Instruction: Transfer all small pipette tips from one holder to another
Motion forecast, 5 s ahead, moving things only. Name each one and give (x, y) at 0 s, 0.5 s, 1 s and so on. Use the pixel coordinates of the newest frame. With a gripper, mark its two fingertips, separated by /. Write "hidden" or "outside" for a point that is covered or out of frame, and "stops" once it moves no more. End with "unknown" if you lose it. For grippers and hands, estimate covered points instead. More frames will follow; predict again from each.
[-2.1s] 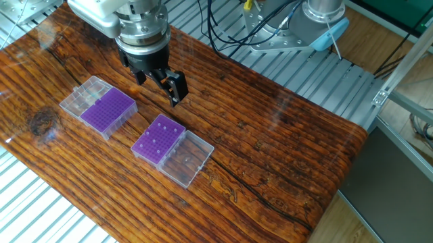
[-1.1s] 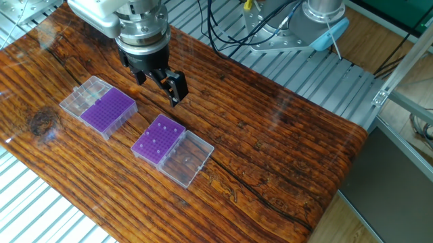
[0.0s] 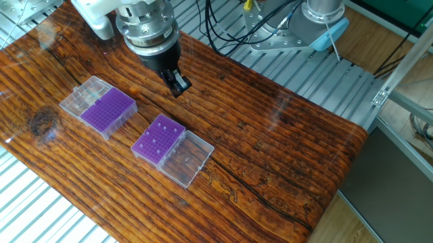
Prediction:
gripper: (178, 90)/(177, 90) (179, 90)/(179, 90) (181, 93)/(176, 88) (190, 91)/(172, 76) (191, 90)/(170, 75) (186, 97)/(164, 81) (181, 100)/(160, 85) (175, 101)/(157, 88) (169, 98)/(161, 93) (166, 92)/(162, 89) (170, 96)/(158, 89)

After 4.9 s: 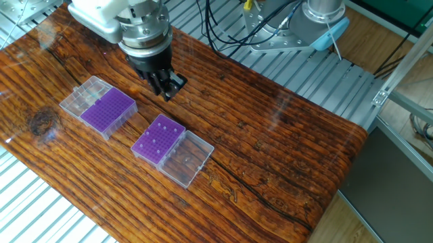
gripper: (170, 95)/(158, 89) (168, 100)/(156, 93) (164, 108)/(153, 101) (164, 121)/(154, 115) (165, 130)/(155, 125) (164, 133)/(156, 128) (160, 130)/(159, 130) (164, 124)/(163, 123) (170, 115)/(170, 114) (173, 122)/(167, 118) (177, 126)/(164, 117)

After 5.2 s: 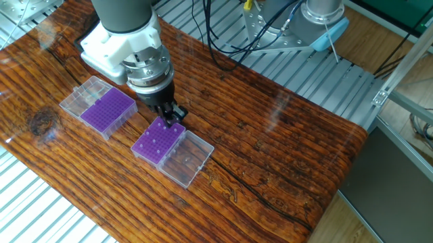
gripper: (178, 127)/(162, 117) (179, 130)/(161, 120) (178, 132)/(161, 122) (179, 132)/(163, 123) (173, 129)/(170, 128) (167, 126)/(167, 126) (168, 128)/(162, 123) (176, 126)/(167, 120) (178, 126)/(170, 121) stops

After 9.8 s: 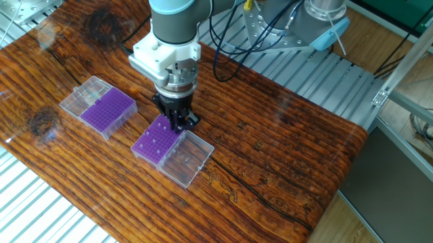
small clear pipette tip: (175, 131) (175, 131) (175, 131) (175, 130) (175, 128) (173, 126) (171, 124) (168, 121) (162, 117) (154, 111) (150, 107)
gripper: (180, 130)/(174, 126) (179, 129)/(174, 126) (176, 128)/(175, 127) (176, 128)/(175, 128) (175, 124)/(175, 123) (174, 121)/(174, 121) (172, 119)/(171, 118) (169, 116)/(169, 115) (162, 109)/(162, 109) (153, 104)/(152, 104) (150, 101)/(149, 101)

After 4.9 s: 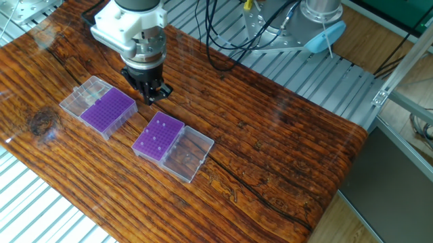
small clear pipette tip: (150, 108) (151, 105) (152, 102) (148, 101) (139, 97) (128, 93) (120, 93) (116, 96) (113, 99) (112, 102) (112, 103)
gripper: (150, 101)/(149, 101) (152, 99)/(152, 99) (152, 96)/(152, 96) (148, 95)/(147, 94) (141, 90)/(140, 90) (130, 86)/(129, 86) (121, 86)/(120, 86) (116, 92)/(116, 92) (113, 94)/(113, 94) (112, 96)/(111, 96) (112, 98)/(111, 98)

